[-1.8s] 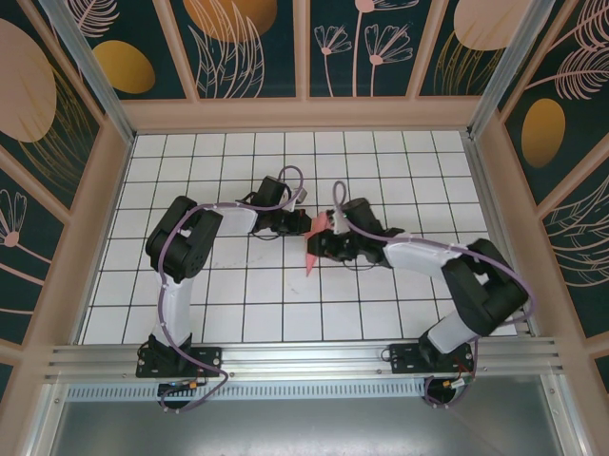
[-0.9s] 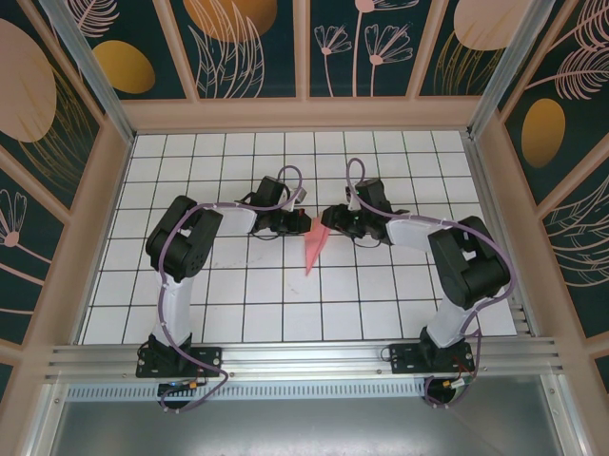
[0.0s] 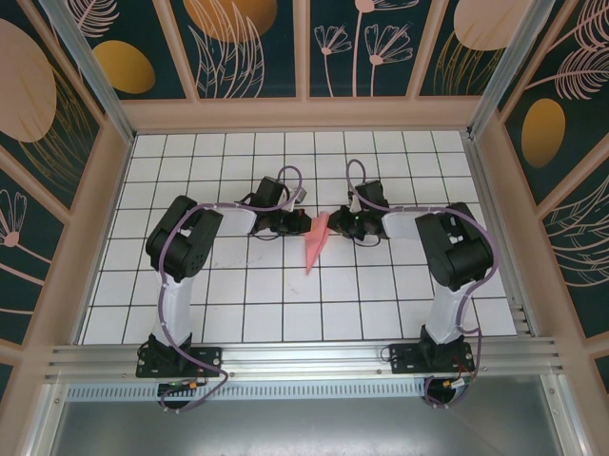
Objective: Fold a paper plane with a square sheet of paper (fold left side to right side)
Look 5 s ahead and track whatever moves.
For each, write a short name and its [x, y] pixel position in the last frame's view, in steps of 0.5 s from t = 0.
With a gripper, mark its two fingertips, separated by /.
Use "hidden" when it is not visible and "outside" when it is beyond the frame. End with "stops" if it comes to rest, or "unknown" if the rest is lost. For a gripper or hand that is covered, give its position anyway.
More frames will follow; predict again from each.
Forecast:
robot's left gripper: [312, 227]/[312, 227] [312, 227]/[312, 227] [312, 227]/[312, 227] [312, 227]/[312, 227] [313, 226]/[314, 226] [314, 225]/[314, 225] [315, 226]/[315, 226] [316, 226]/[316, 226] [316, 224]/[319, 224] [314, 209]/[325, 207] [313, 226]/[322, 225]
robot's right gripper: [328, 225]/[332, 227] [326, 221]/[329, 223] [331, 217]/[338, 220] [328, 223]/[332, 225] [328, 226]/[329, 226] [327, 225]/[327, 226] [326, 225]/[327, 225] [326, 220]/[333, 223] [330, 230]/[340, 234] [323, 236]/[333, 240] [324, 237]/[334, 241]

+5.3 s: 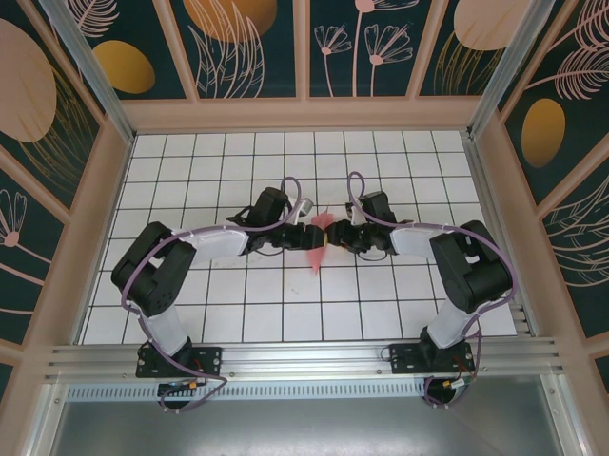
pink folded paper: [320, 238] [320, 237] [321, 237] [323, 237] [327, 237] [330, 233] [331, 233] [332, 234] [332, 234] [331, 232] [330, 229]
robot's left gripper: [316, 242]/[326, 241] [317, 249]/[328, 248] [320, 249]/[331, 249] [324, 250]/[333, 250] [329, 252]/[331, 252] [332, 247]/[333, 247] [331, 247]/[331, 247] [331, 248]/[331, 248] [331, 248]/[331, 248] [331, 245]/[331, 245] [329, 243]/[329, 242]
robot's right gripper: [324, 238]/[334, 242] [327, 240]/[337, 244] [330, 240]/[340, 244] [332, 239]/[342, 244] [333, 240]/[343, 244] [345, 254]/[354, 257] [346, 229]/[355, 233] [340, 228]/[351, 235] [339, 231]/[348, 237] [340, 260]/[345, 263] [326, 253]/[337, 255]

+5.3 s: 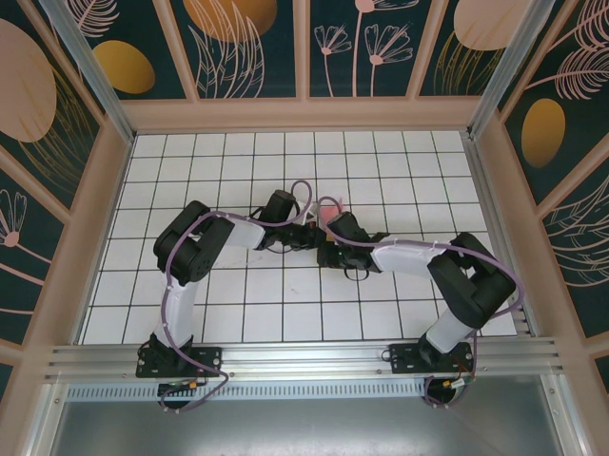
robot's left gripper: [329, 243]/[329, 243] [328, 242]/[328, 242] [326, 241]/[327, 241] [324, 242]/[324, 242] [324, 242]/[324, 242] [324, 242]/[325, 242] [324, 242]/[325, 242] [324, 242]/[325, 242] [324, 242]/[325, 242] [323, 233]/[325, 233] [324, 220]/[326, 219]

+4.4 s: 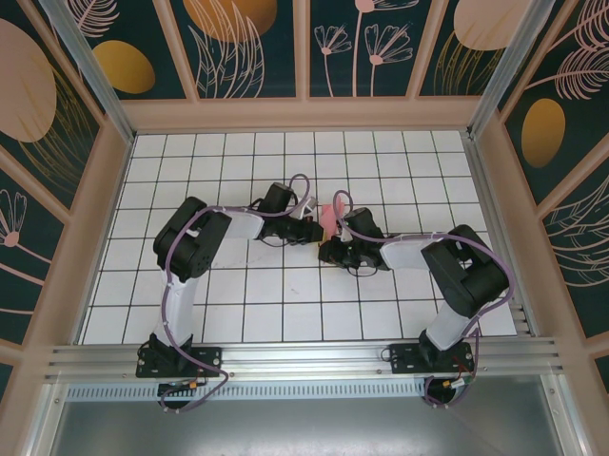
robot's left gripper: [324, 238]/[326, 238] [324, 220]/[326, 220] [327, 220]/[327, 220] stops
robot's right gripper: [320, 256]/[325, 258] [320, 256]/[325, 258] [320, 257]/[325, 258] [319, 257]/[324, 259] [318, 256]/[326, 258] [343, 225]/[347, 227] [342, 214]/[347, 218] [340, 213]/[348, 218] [341, 214]/[348, 219] [333, 208]/[339, 212] [332, 211]/[338, 214]

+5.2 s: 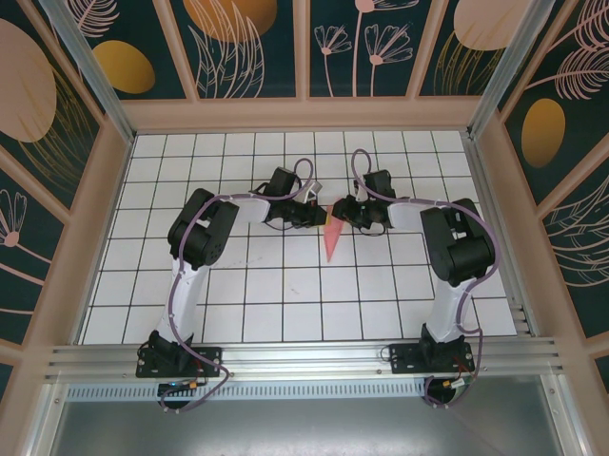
robot's left gripper: [329, 223]/[330, 223] [323, 224]/[328, 223] [312, 235]/[318, 235] [336, 242]/[341, 242] [331, 251]/[335, 251] [331, 251]/[334, 251] [330, 251]/[333, 251] [330, 251]/[332, 251] [330, 251]/[332, 251] [330, 251]/[332, 251] [334, 232]/[337, 232]
robot's right gripper: [333, 213]/[340, 216] [335, 215]/[342, 218] [335, 215]/[341, 218] [335, 215]/[341, 219] [334, 212]/[341, 215] [333, 216]/[337, 218] [327, 226]/[332, 228] [334, 218]/[339, 219] [339, 209]/[344, 211] [341, 205]/[345, 207] [336, 211]/[341, 213]

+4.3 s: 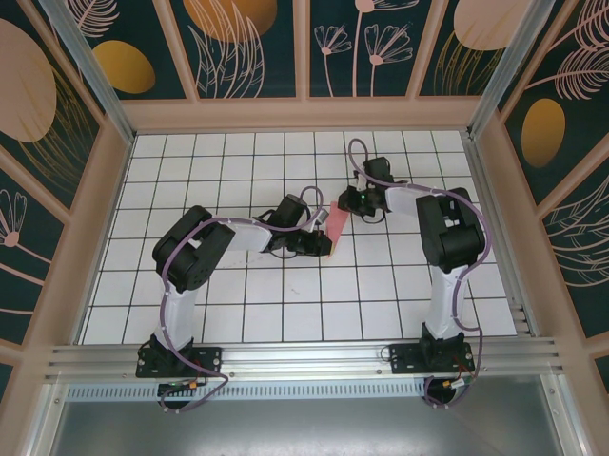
pink folded paper: [336, 222] [333, 226] [330, 229] stops
robot's left gripper: [330, 251]/[332, 251] [331, 241]/[334, 241] [336, 234]/[338, 235] [328, 247]/[330, 247] [329, 247]/[330, 247] [328, 247]/[330, 247] [329, 245]/[330, 245] [328, 246]/[330, 246] [325, 248]/[328, 249] [322, 253]/[324, 253] [319, 269]/[321, 270]
robot's right gripper: [341, 205]/[345, 207] [340, 207]/[344, 208] [333, 213]/[338, 215] [333, 211]/[337, 212] [322, 228]/[325, 229] [330, 225]/[333, 226] [335, 216]/[338, 217] [344, 208]/[347, 209] [335, 203]/[338, 204] [324, 217]/[327, 218] [324, 217]/[327, 218]

